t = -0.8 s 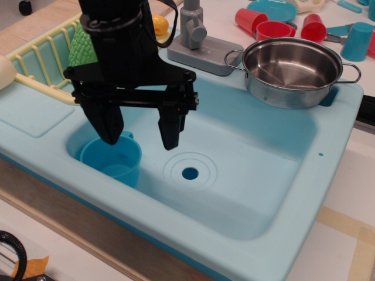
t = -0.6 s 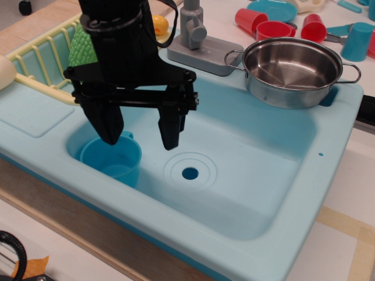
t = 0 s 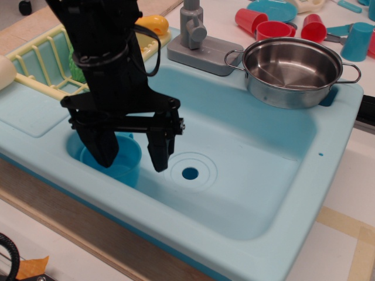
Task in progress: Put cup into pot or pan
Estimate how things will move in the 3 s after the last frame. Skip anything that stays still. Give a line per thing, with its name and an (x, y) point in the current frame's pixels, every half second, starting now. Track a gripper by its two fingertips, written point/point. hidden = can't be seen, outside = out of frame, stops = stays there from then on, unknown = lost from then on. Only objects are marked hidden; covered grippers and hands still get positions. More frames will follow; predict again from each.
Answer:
blue plastic cup with handle: (112, 163) (112, 163) (111, 165) (169, 101) (230, 40) (275, 21) (294, 50)
black robot gripper: (107, 167)/(161, 171) (114, 173)/(153, 179) (121, 180)/(145, 187) (182, 120)/(204, 127) (244, 61)/(264, 67) (283, 42)/(299, 47) (288, 40)/(315, 47)

